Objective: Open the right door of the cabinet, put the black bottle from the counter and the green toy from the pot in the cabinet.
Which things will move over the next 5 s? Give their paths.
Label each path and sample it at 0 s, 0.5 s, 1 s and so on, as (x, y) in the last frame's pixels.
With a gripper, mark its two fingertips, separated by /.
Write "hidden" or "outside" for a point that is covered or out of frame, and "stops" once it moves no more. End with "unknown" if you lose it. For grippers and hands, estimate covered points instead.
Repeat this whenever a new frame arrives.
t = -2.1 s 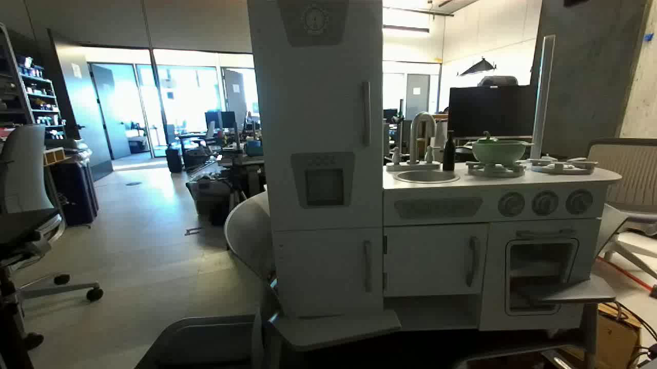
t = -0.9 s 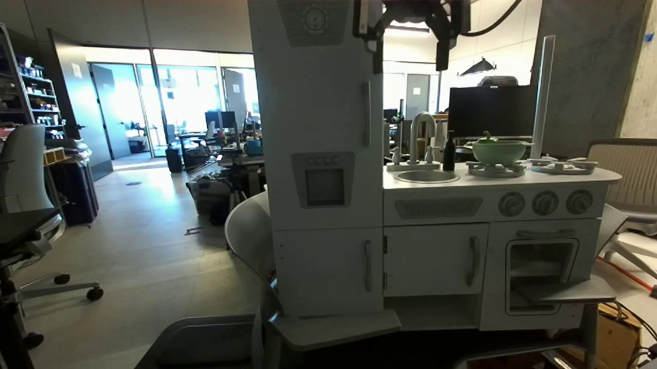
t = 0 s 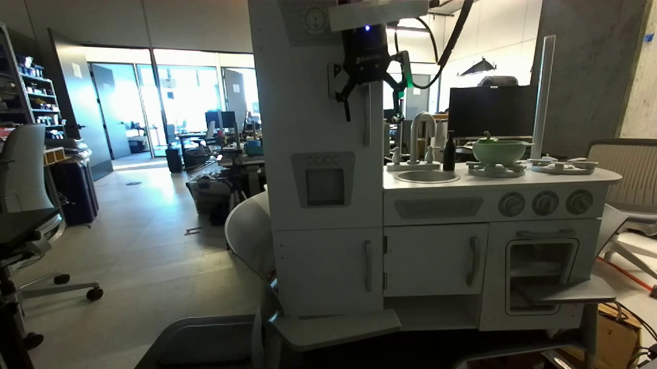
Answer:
white cabinet door: (318, 111) (318, 111) (318, 111) (316, 112) (290, 115) (245, 119) (201, 122) (182, 123) stops
gripper: (394, 112)/(350, 120) (387, 117)/(348, 124) (372, 124)/(357, 127) (371, 125)/(362, 126) (352, 127)/(342, 129) (245, 137)/(225, 142) (209, 124)/(135, 147) (329, 45)/(268, 71) (425, 52)/(379, 73) (488, 84)/(443, 101) (526, 106)/(477, 121)

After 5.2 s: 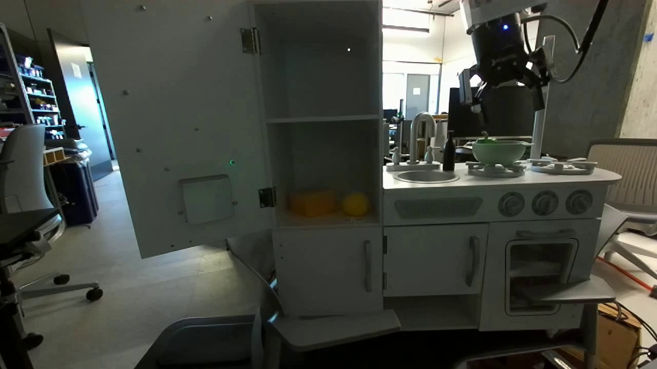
gripper: (538, 110)/(488, 123) (554, 126)/(503, 133) (542, 129)/(493, 132) (526, 112)/(480, 113) (498, 118)/(458, 117) (475, 125)/(439, 123) (474, 139)/(439, 139) (469, 139)/(436, 140) (466, 144)/(433, 144) (463, 150)/(431, 150) (462, 149)/(431, 149)

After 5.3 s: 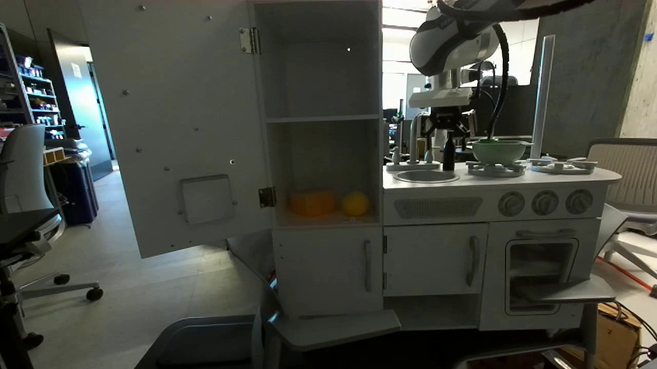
black bottle: (449, 153) (447, 153) (442, 150) (433, 144) (424, 137) (420, 120) (435, 98) (426, 78) (375, 50) (344, 61) (318, 87)
gripper: (463, 150)/(431, 149) (455, 156)/(438, 155) (449, 157)/(437, 156) (435, 154)/(423, 155) (431, 139)/(418, 141) (426, 123)/(413, 125) (446, 96)/(434, 99) (433, 78)/(422, 82) (382, 38)/(366, 43) (352, 59)/(337, 65) (325, 84)/(311, 90)

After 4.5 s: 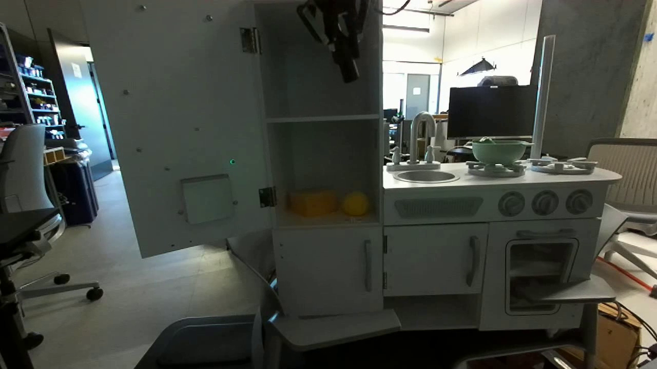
black bottle: (346, 59) (320, 85) (318, 95) (322, 99) (321, 107) stops
gripper: (354, 56)/(339, 62) (326, 83)/(312, 90) (324, 95)/(312, 102) (328, 99)/(313, 108) (335, 97)/(304, 113) (328, 96)/(296, 111) (327, 81)/(295, 98) (319, 62)/(284, 81) (351, 30)/(315, 48) (428, 29)/(393, 41) (551, 33)/(500, 52)

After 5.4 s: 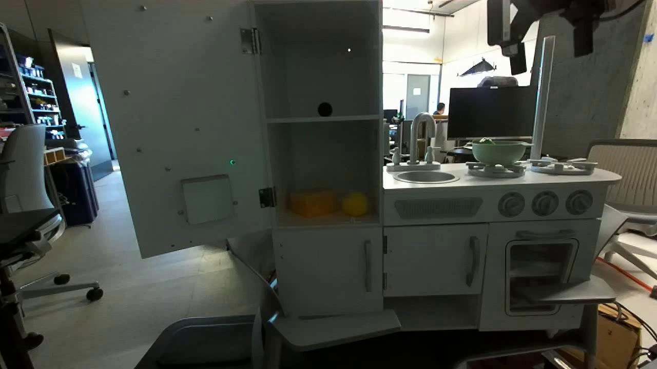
gripper: (581, 54)/(521, 72) (549, 72)/(494, 82) (539, 88)/(487, 95) (546, 107)/(495, 111) (526, 127)/(484, 122) (516, 120)/(480, 113) (513, 135)/(480, 127) (510, 143)/(479, 136) (507, 142)/(478, 134) (508, 133)/(480, 125) (503, 137)/(477, 128)

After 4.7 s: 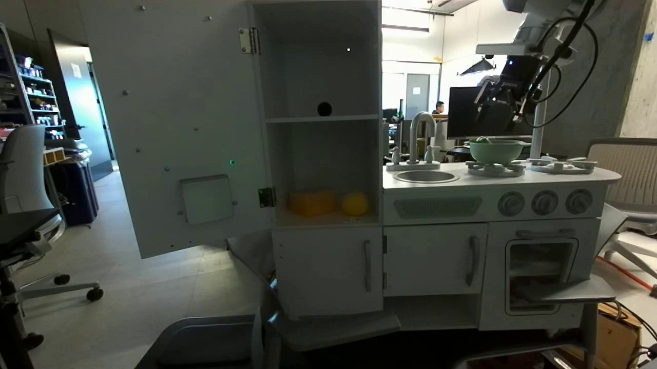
light green pot: (496, 153) (496, 153) (494, 152) (494, 150) (496, 150) (498, 151) (501, 153) (504, 153) (509, 153) stops
green toy: (483, 144) (483, 144) (480, 144) (480, 143) (482, 142) (485, 143) (488, 144) (492, 144) (498, 145) stops
gripper: (507, 131)/(480, 123) (498, 143)/(473, 135) (491, 150)/(467, 141) (490, 151)/(465, 143) (492, 151)/(467, 144) (495, 151)/(471, 143) (500, 148)/(476, 140) (518, 145)/(492, 138) (533, 142)/(506, 135) (533, 139)/(504, 133) (522, 141)/(491, 137)

